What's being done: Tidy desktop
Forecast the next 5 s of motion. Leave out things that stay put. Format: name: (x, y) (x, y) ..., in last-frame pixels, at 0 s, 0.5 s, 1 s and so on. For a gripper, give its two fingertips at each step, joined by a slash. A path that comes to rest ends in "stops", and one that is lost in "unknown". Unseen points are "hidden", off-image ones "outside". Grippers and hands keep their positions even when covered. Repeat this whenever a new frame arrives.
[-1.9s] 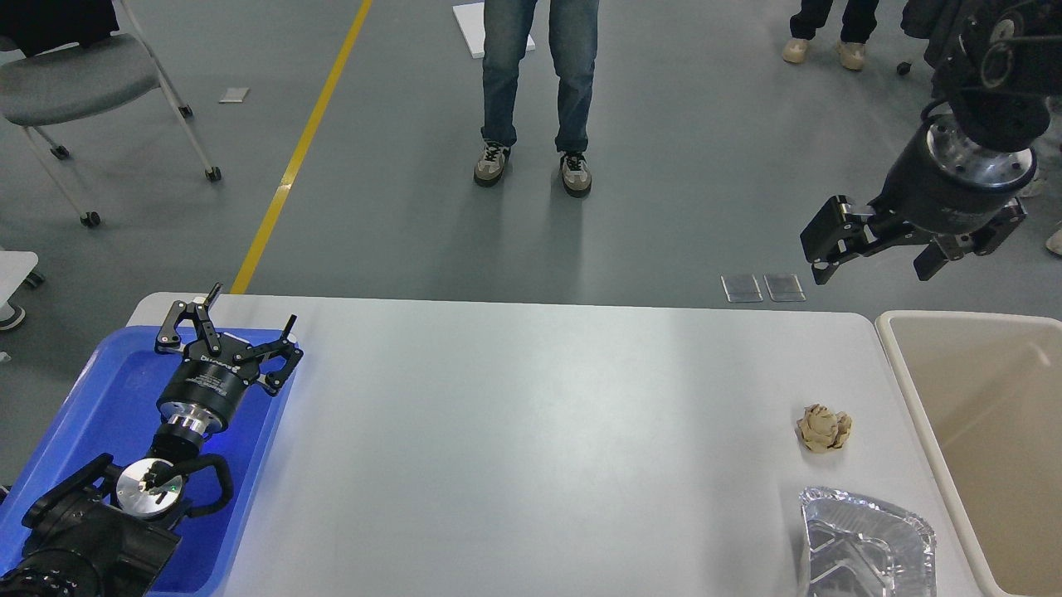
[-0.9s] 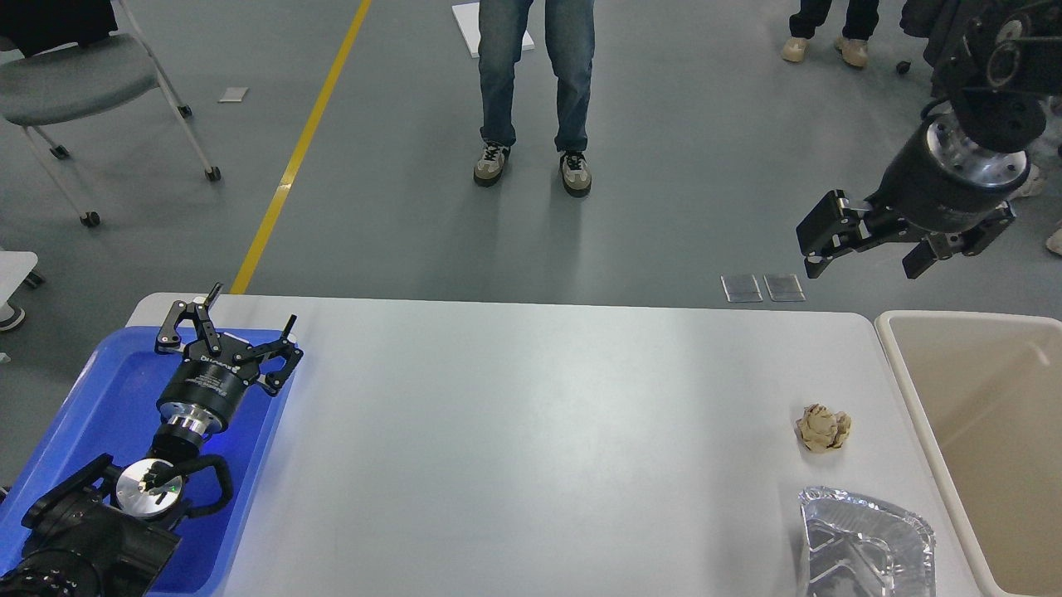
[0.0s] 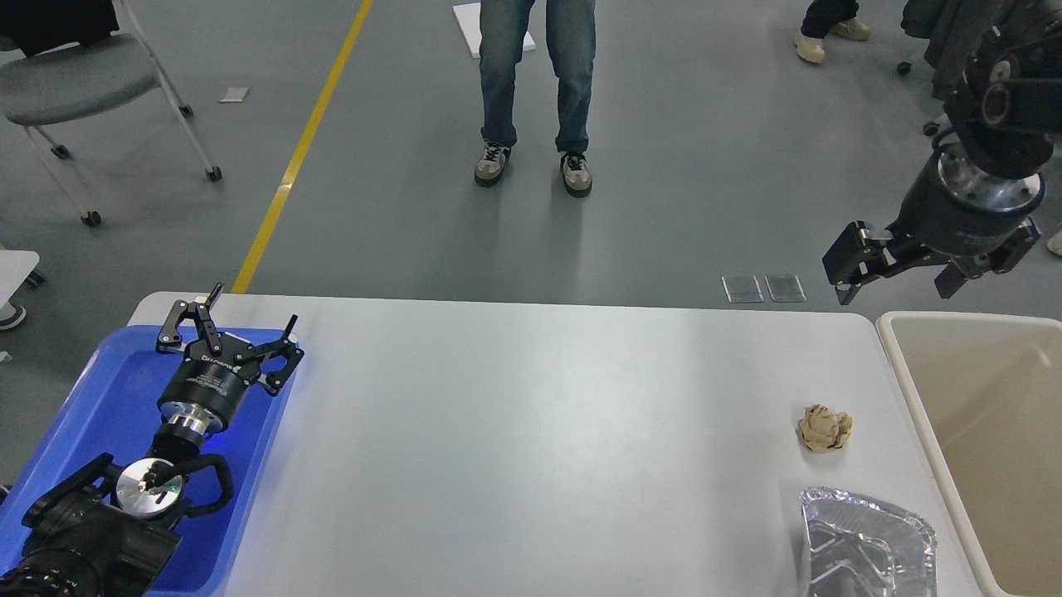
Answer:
robot's right gripper: (852, 264)/(945, 259) (870, 333)/(961, 330) (891, 383)/(983, 388) (924, 434)/(1016, 449) (925, 481)/(1011, 505) (933, 522)/(1018, 543) (916, 565)/(1000, 585) (874, 563)/(951, 586) (884, 564)/(914, 573) (922, 593)/(922, 593) (926, 587)/(926, 587)

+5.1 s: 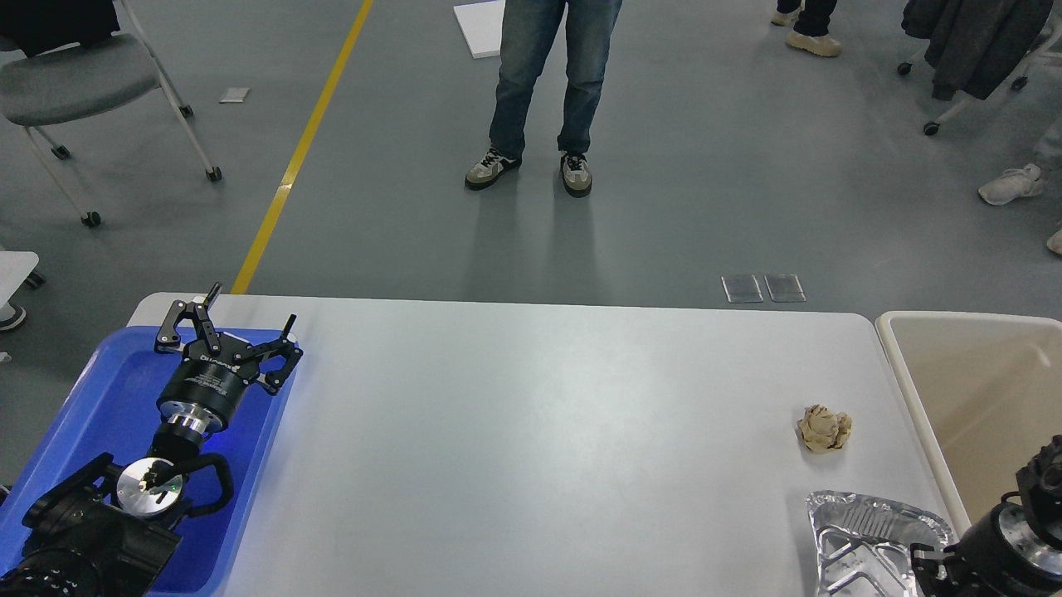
aluminum foil tray: (883, 572) (883, 531) (884, 440) (901, 362) (953, 335) (963, 305) (983, 301) (1000, 316) (1003, 349) (1043, 389) (1056, 419)
robot's right gripper: (928, 585)/(928, 585) (935, 533)/(935, 533) (931, 422)/(931, 422) (959, 334)/(959, 334) (1018, 312)/(1018, 312) (1029, 286)/(1029, 286) (1045, 306)/(1045, 306) (1047, 344)/(1047, 344) (1040, 372)/(1040, 372) outside outside

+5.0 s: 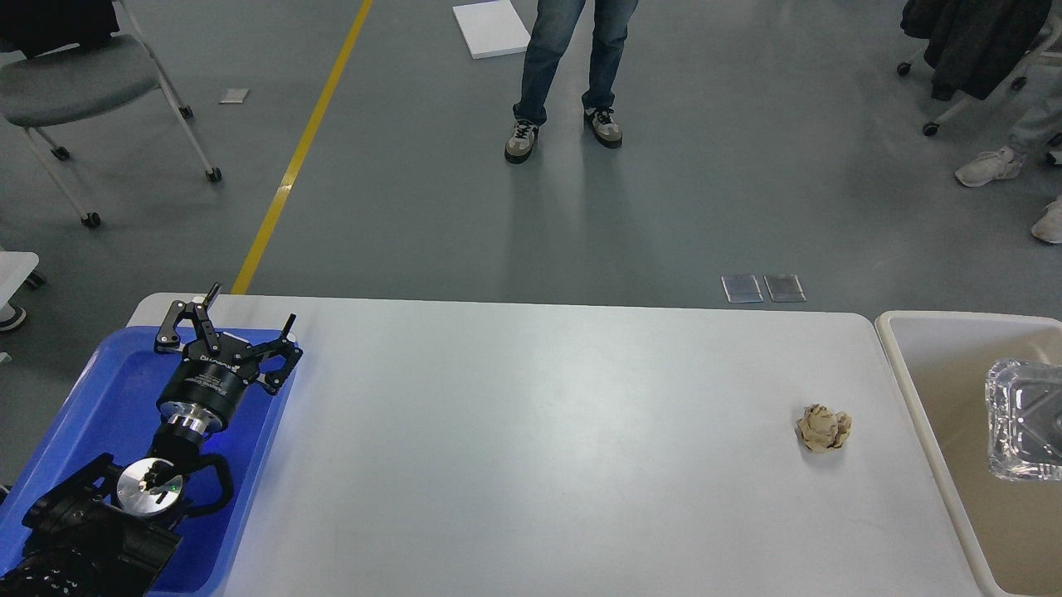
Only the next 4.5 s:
robot's right gripper: outside outside outside outside outside (988, 397)/(1060, 440) (996, 387)/outside (1003, 315)/outside (962, 209)/outside (900, 137)/(1010, 131)

